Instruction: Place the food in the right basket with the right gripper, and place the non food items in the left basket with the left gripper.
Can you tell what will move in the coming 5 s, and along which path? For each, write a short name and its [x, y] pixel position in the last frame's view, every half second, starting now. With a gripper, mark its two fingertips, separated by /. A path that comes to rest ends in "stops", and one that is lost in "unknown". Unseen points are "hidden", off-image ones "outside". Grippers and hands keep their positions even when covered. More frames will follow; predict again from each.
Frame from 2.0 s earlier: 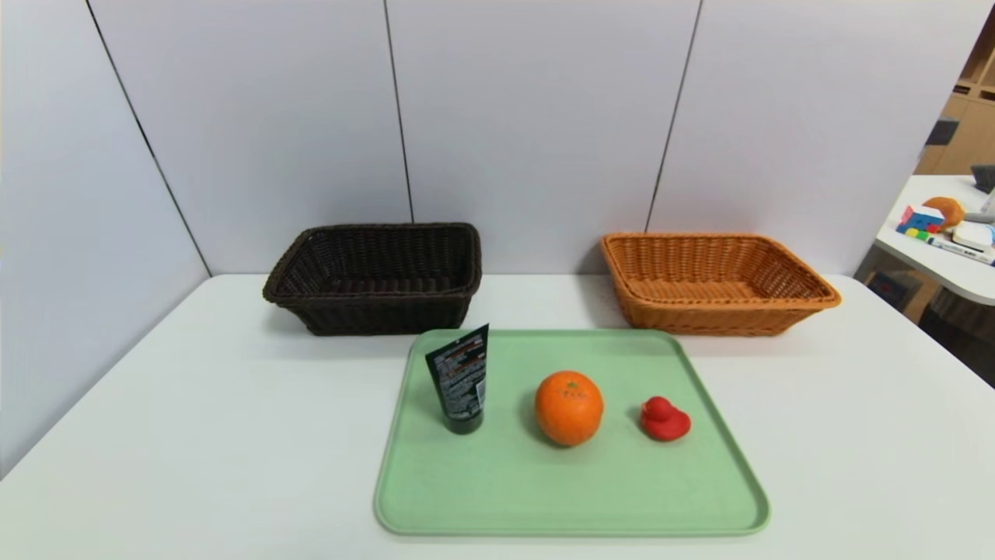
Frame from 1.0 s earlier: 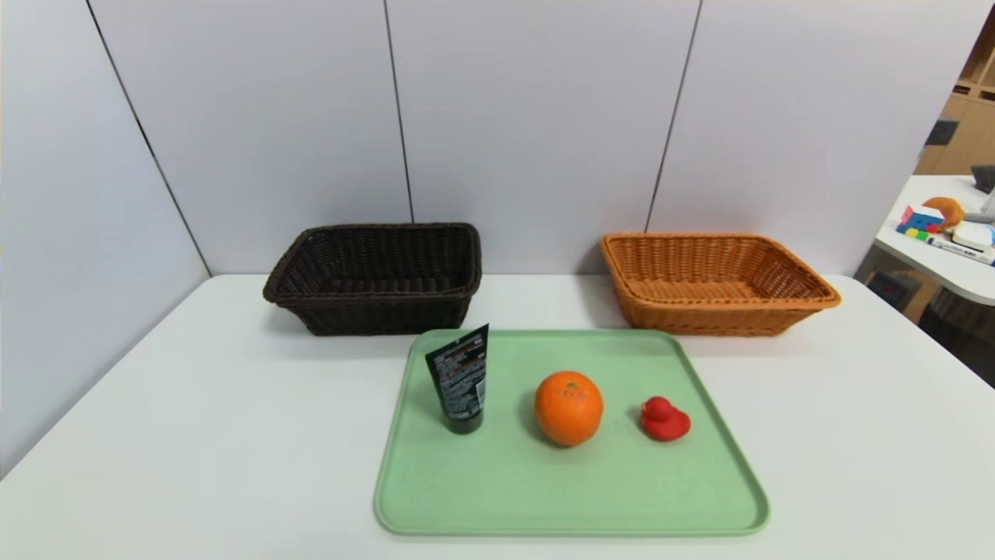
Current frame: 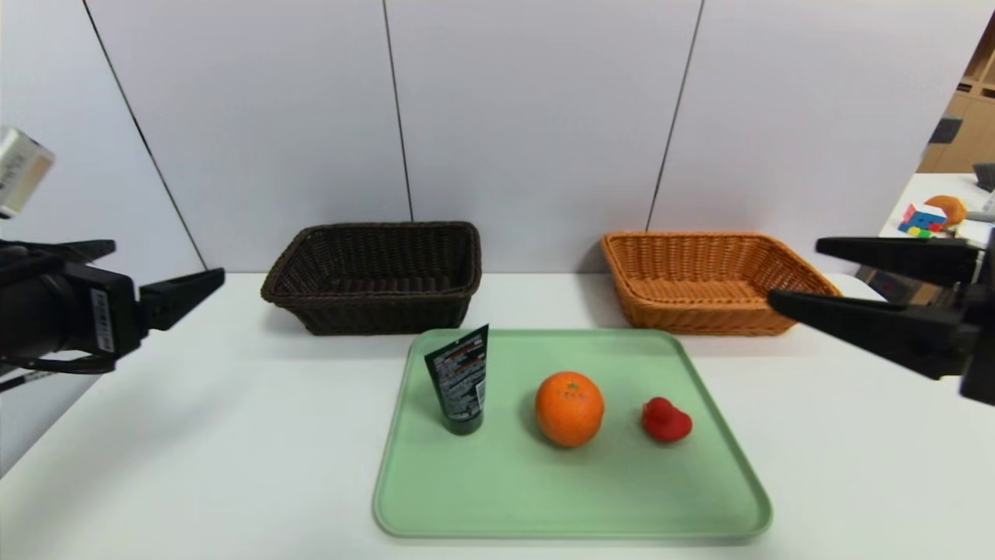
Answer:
orange fruit: [569, 408] [569, 408] [569, 408] [569, 408] [569, 408] [569, 408] [569, 407] [572, 392] [581, 351] [591, 309] [668, 220]
robot's left gripper: [96, 241]/[203, 263] [178, 309]/[269, 330] [196, 312]/[284, 331] [210, 326]/[295, 347] [214, 328]/[299, 350] [216, 329]/[301, 350] [218, 330]/[302, 352] [221, 334]/[305, 354] stops
robot's right gripper: [801, 294]/[845, 245] [625, 397]/[678, 339] [590, 443]/[645, 382] [560, 456]/[615, 398] [540, 439]/[595, 389] [537, 435]/[592, 388] [538, 424]/[593, 380] [534, 422]/[589, 379] [545, 420]/[583, 389] [551, 376]/[592, 346] [622, 187]/[669, 176]

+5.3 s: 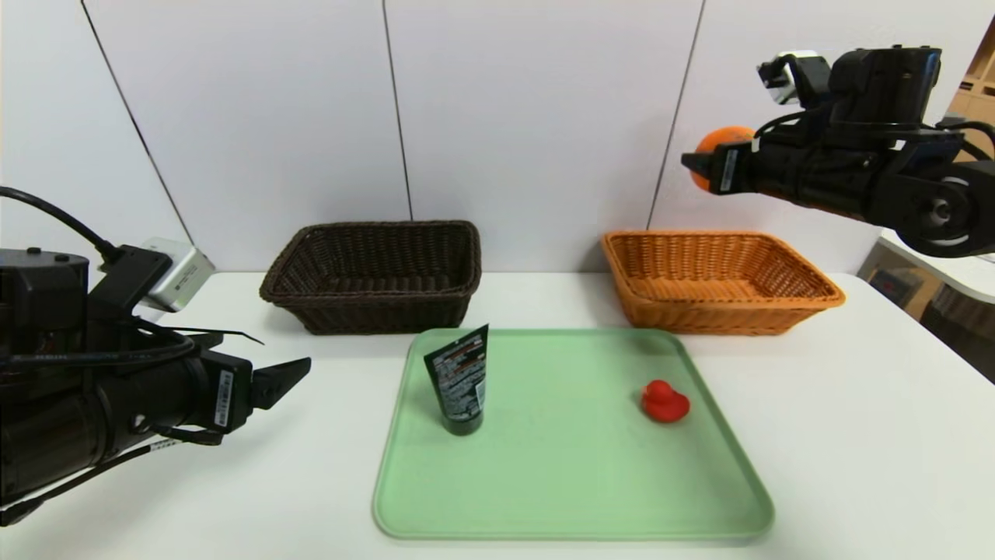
orange fruit: [728, 160] [721, 193] [715, 226] [709, 257] [702, 269] [695, 280] [672, 277] [655, 275] stops
robot's left gripper: [220, 339]/[304, 359] [221, 338]/[305, 358] [224, 337]/[307, 357] [226, 334]/[309, 354] [231, 330]/[313, 348] [232, 330]/[314, 349] [231, 322]/[313, 342] [230, 314]/[312, 335] [237, 316]/[319, 337] [245, 322]/[325, 342] [249, 325]/[329, 346]
robot's right gripper: [683, 157]/[730, 152] [694, 209]/[736, 205] [691, 237]/[731, 234] [686, 256]/[724, 252] [686, 263]/[725, 259] [680, 265]/[729, 260] [694, 230]/[752, 224] [758, 200]/[829, 192] [790, 353]/[859, 327] [741, 428]/[801, 385] [706, 416]/[765, 376]

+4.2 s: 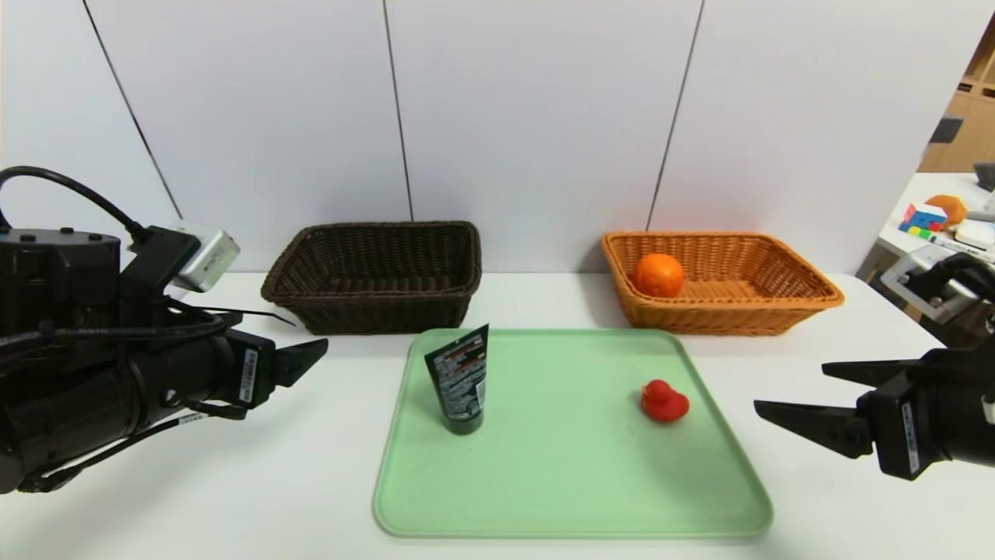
red rubber duck: [664, 401] [664, 401] [664, 401] [664, 401] [664, 401] [664, 401] [664, 401] [664, 401] [663, 401] [660, 378] [651, 306]
robot's left gripper: [240, 318]/[321, 339] [247, 322]/[328, 342] [251, 327]/[330, 348] [252, 328]/[331, 349] [251, 331]/[330, 352] [251, 332]/[330, 353] stops
robot's right gripper: [771, 401]/[835, 365] [726, 424]/[785, 381] [694, 414]/[752, 375] [650, 402]/[705, 366] [635, 417]/[688, 382] [633, 419]/[686, 386] [630, 417]/[682, 384] [627, 421]/[679, 388] [638, 415]/[668, 395] [643, 403]/[664, 390] [635, 316]/[659, 304]

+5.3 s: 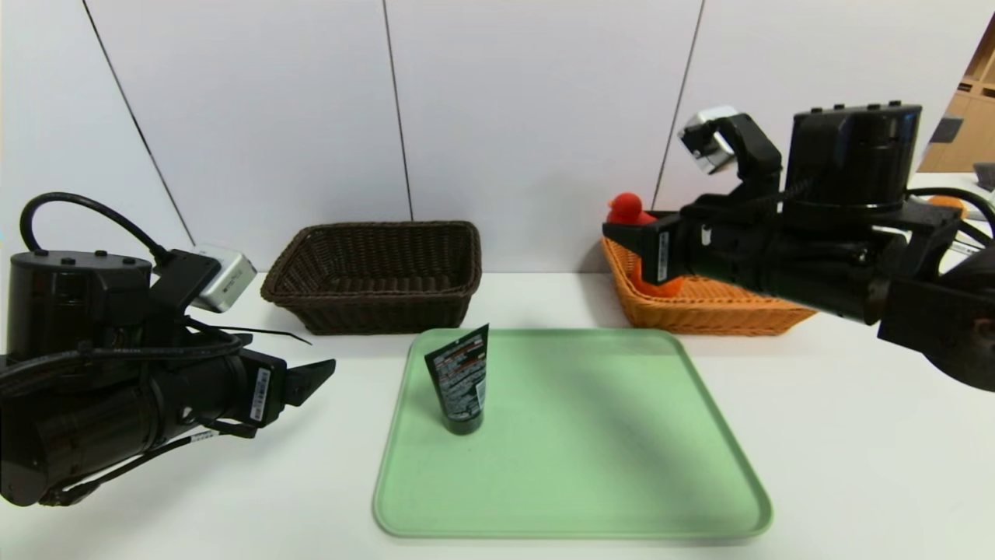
red rubber duck: [630, 216] [536, 187] [492, 207] [462, 225] [456, 233] [453, 245] [445, 278] [443, 293] stops
robot's left gripper: [250, 339]/[329, 361] [250, 342]/[329, 363] [247, 347]/[326, 368] [247, 347]/[327, 368] [246, 346]/[326, 367] [246, 346]/[326, 367] [246, 345]/[326, 367] [245, 345]/[325, 366] [263, 335]/[342, 359] [305, 342]/[380, 373] [351, 343]/[422, 381]
robot's right gripper: [611, 229]/[636, 220] [522, 195]/[547, 187] [471, 212]/[494, 204] [447, 235]/[469, 227] [444, 246]/[466, 238] [441, 256]/[463, 248] [434, 265]/[467, 251] [426, 260]/[475, 241] [460, 185]/[524, 166] [591, 219]/[662, 195] [721, 232]/[802, 214]

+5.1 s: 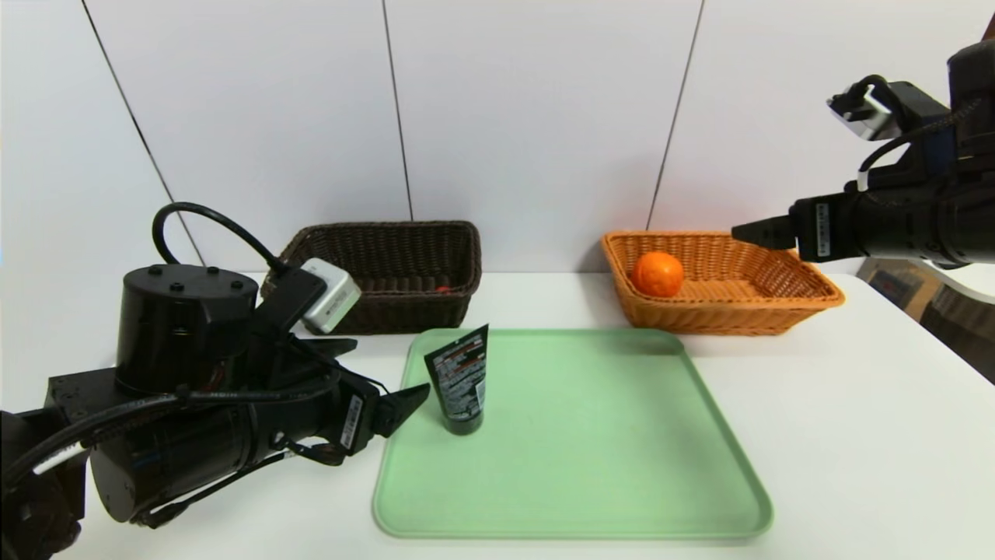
black cosmetic tube: [460, 380] [460, 380] [460, 380] [460, 380] [460, 380] [462, 380] [469, 378] [467, 365] [465, 301] [397, 200] [351, 187]
robot's left gripper: [355, 345]/[425, 384] [384, 353]/[454, 393] [429, 346]/[499, 382] [448, 354]/[516, 385] [449, 365]/[515, 396] [455, 365]/[511, 390] [475, 373]/[490, 380] [474, 370]/[489, 376] [473, 305]/[490, 311] [405, 200]/[422, 201] [352, 182]/[368, 183]
robot's right gripper: [740, 235]/[822, 219] [761, 243]/[844, 230] [780, 259]/[866, 248] [795, 271]/[882, 261] [797, 271]/[885, 261] [798, 276]/[886, 265] [795, 283]/[882, 272] [795, 290]/[881, 279] [792, 293]/[878, 282] [796, 281]/[883, 270] [792, 281]/[878, 269]

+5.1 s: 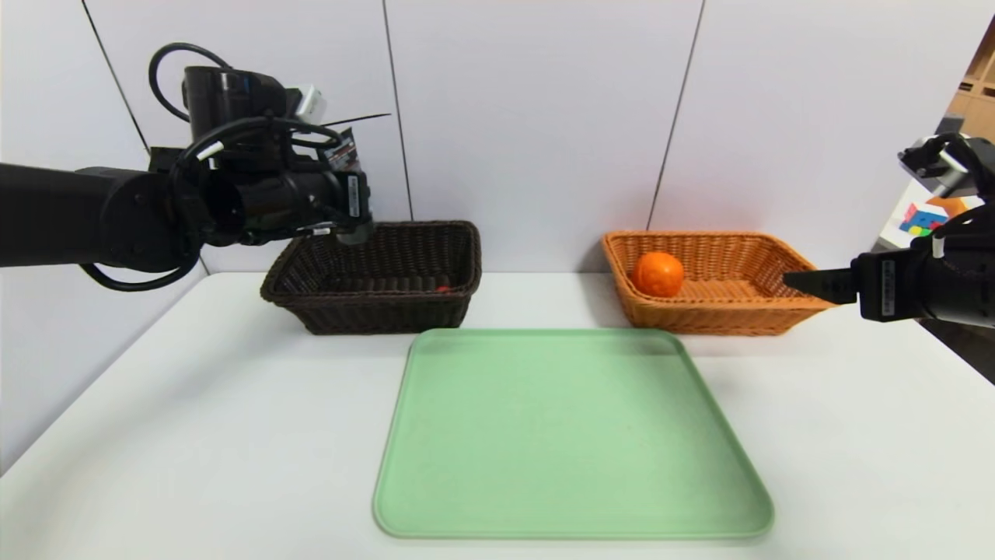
black cosmetic tube: [345, 187] [346, 208] [353, 229] [358, 239] [363, 246] [367, 254] stops
robot's left gripper: [350, 188]/[366, 188] [351, 210]/[365, 211] [358, 233]/[370, 233] [363, 243]/[375, 244] [363, 243]/[376, 244] [355, 243]/[384, 244] [345, 237]/[391, 238] [324, 210]/[383, 214] [268, 204]/[344, 214] [132, 216]/[233, 221] outside/[112, 296]
robot's right gripper: [792, 281]/[878, 269] [790, 282]/[876, 270] [784, 285]/[868, 273] [778, 285]/[861, 273] [773, 286]/[855, 274] [773, 287]/[855, 275] [774, 286]/[856, 274] [777, 282]/[859, 270] [803, 300]/[889, 288] [872, 320]/[971, 315] [917, 434]/outside

